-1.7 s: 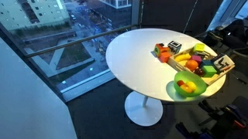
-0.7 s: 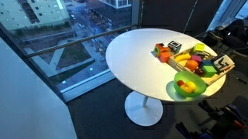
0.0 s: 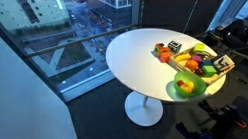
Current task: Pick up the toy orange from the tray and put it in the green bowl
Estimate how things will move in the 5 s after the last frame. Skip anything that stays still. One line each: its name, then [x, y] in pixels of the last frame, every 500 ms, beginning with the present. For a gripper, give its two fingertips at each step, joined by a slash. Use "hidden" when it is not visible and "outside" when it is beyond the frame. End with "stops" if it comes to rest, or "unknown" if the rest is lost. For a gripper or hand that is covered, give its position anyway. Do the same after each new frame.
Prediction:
gripper: outside/[244, 66] [238, 59]/[228, 65] [226, 58]/[215, 63] [218, 54]/[207, 60] [217, 52]/[206, 58] [216, 52]/[205, 58] [210, 51]/[200, 56] [207, 56]/[197, 60] [204, 59]/[194, 64] [198, 61]/[189, 65] [194, 62]/[185, 66]

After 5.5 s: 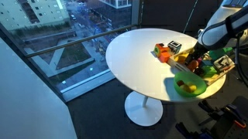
toy orange: [191, 65] [194, 60] [196, 54] [196, 57] [196, 60] [196, 63] [199, 70] [199, 75] [192, 76] [187, 76] [186, 76]
gripper: [194, 61]/[186, 65] [196, 57]/[188, 60] [198, 51]/[190, 55] [196, 49]/[188, 53] [193, 54]/[187, 58] [196, 60]/[190, 65] [200, 66]/[194, 72] [198, 71]/[192, 77] [199, 72]/[192, 80] [205, 71]/[198, 79] [216, 65]/[209, 72]

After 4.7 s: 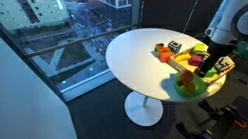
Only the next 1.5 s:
gripper: [209, 70]/[201, 77] [219, 61]/[212, 68] [233, 49]/[225, 56] outside/[241, 43]

